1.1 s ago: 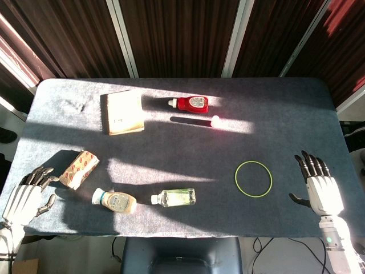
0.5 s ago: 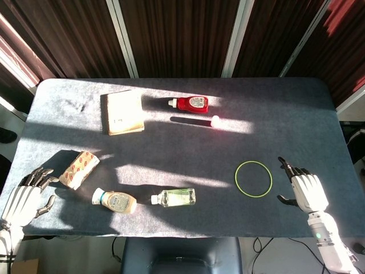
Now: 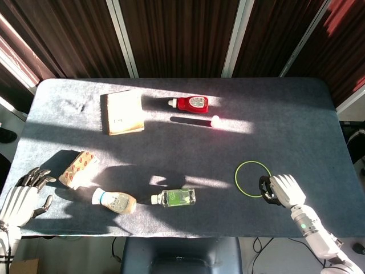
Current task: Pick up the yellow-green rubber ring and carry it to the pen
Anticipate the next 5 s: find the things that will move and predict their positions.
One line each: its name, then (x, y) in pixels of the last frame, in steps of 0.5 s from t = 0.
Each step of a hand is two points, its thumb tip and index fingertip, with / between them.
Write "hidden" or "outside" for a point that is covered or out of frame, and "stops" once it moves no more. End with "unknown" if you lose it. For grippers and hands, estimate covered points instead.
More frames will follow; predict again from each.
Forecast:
yellow-green rubber ring: (254, 179) (254, 179) (254, 179) (261, 176) (266, 169) (263, 142) (248, 120) (232, 121) (217, 130) (218, 133) (219, 133)
left robot hand: (51, 195)/(56, 180) (52, 195)/(56, 180) (50, 194)/(54, 179) (50, 194)/(54, 179) (51, 195)/(56, 179) (53, 196)/(58, 180) (55, 197)/(60, 182) (56, 198)/(61, 183) (56, 199)/(62, 184) (58, 199)/(63, 184) (52, 197)/(57, 182)
right robot hand: (263, 194)/(262, 190) (260, 196)/(259, 192) (259, 197)/(259, 192) (260, 196)/(261, 192) (262, 189)/(263, 186) (257, 162)/(258, 159) (241, 138)/(243, 136) (224, 138)/(225, 132) (209, 148)/(209, 134) (210, 149)/(205, 123) (271, 174)/(270, 142)

